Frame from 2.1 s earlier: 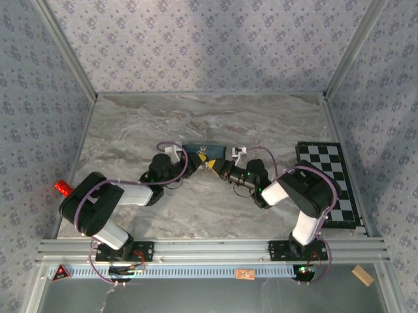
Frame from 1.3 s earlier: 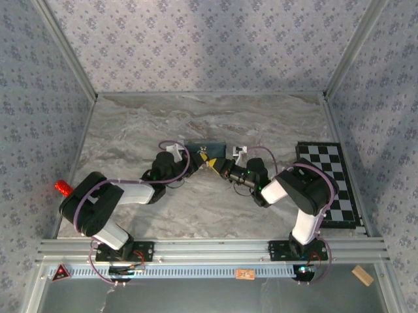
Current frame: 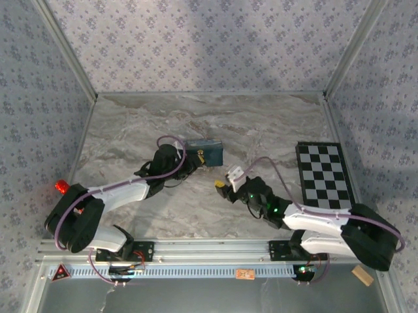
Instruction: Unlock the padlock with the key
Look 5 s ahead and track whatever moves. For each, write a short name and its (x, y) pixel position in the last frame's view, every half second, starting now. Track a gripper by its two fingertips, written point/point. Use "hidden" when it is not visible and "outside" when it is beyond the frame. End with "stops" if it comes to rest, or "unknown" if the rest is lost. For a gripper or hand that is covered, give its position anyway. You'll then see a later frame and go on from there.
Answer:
blue Starry Night tin box: (202, 153) (202, 153) (202, 153) (202, 153) (202, 153) (202, 153) (201, 153) (200, 157) (199, 162) (201, 163) (207, 162)
small black padlock: (201, 163) (200, 164) (200, 164) (200, 164) (200, 164) (200, 164) (200, 164) (198, 171) (194, 183) (195, 186) (199, 185)
small silver key: (205, 168) (204, 169) (204, 169) (204, 170) (204, 170) (205, 170) (205, 170) (201, 178) (195, 190) (194, 194) (198, 194)
robot's left gripper: (201, 162)/(201, 161) (200, 163)/(201, 162) (200, 163)/(201, 162) (201, 164)/(202, 163) (200, 164)/(201, 163) (201, 164)/(202, 163) (202, 162)/(202, 161) (202, 169)/(203, 168) (193, 184)/(194, 183) (194, 187)/(196, 187) (199, 184)/(204, 185)
robot's right gripper: (216, 181)/(225, 172) (206, 185)/(212, 175) (203, 176)/(208, 169) (203, 176)/(207, 170) (205, 172)/(208, 168) (205, 170)/(206, 169) (207, 169)/(208, 168) (207, 175)/(208, 175) (211, 188)/(220, 183) (225, 178)/(238, 175) (234, 174)/(248, 173)

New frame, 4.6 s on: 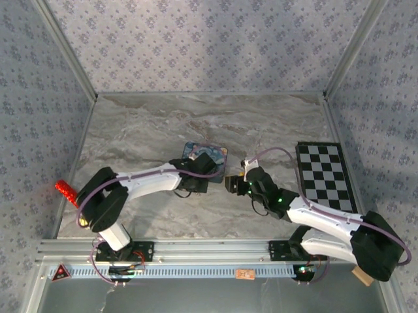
small black padlock: (197, 186) (200, 185) (201, 185) (201, 184) (203, 182) (205, 178) (203, 178) (203, 178) (205, 179) (208, 178) (214, 174)
small silver key: (197, 194) (199, 194) (200, 193) (200, 193) (200, 190) (200, 185) (199, 186) (199, 185) (200, 187) (202, 185) (207, 180)
robot's left gripper: (197, 185)/(199, 186) (198, 184)/(205, 186) (180, 162)/(195, 165) (177, 149)/(191, 150) (184, 150)/(195, 150) (180, 155)/(191, 153) (179, 155)/(190, 153) (179, 155)/(190, 153) (178, 156)/(190, 153) stops
robot's right gripper: (227, 177)/(240, 175) (235, 173)/(249, 172) (234, 174)/(247, 173) (216, 183)/(227, 184) (213, 174)/(221, 177) (212, 170)/(217, 172) (208, 173)/(212, 174) (207, 173)/(209, 173) (209, 174)/(210, 174) (214, 172)/(214, 172) (218, 167)/(218, 167)

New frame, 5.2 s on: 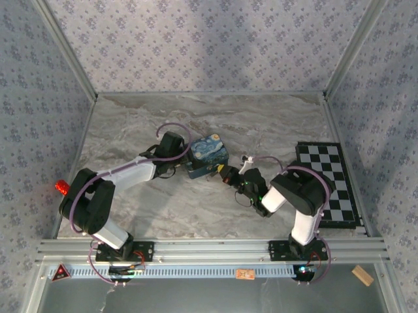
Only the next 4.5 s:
small black padlock: (216, 172) (228, 181) (240, 189) (245, 193) stops
small silver key: (210, 177) (223, 186) (236, 195) (241, 199) stops
robot's left gripper: (176, 158)/(188, 154) (174, 158)/(188, 154) (153, 159)/(168, 157) (132, 158)/(149, 154) (122, 158)/(146, 152) (104, 156)/(130, 148) (109, 159)/(133, 155) (118, 152)/(140, 150) stops
robot's right gripper: (220, 167)/(221, 167) (235, 169)/(235, 169) (248, 187)/(249, 187) (247, 185)/(251, 186) (249, 179)/(263, 182) (267, 150)/(294, 148) (284, 163)/(308, 166) (279, 155)/(302, 155) (282, 146)/(305, 148) (283, 147)/(305, 149)

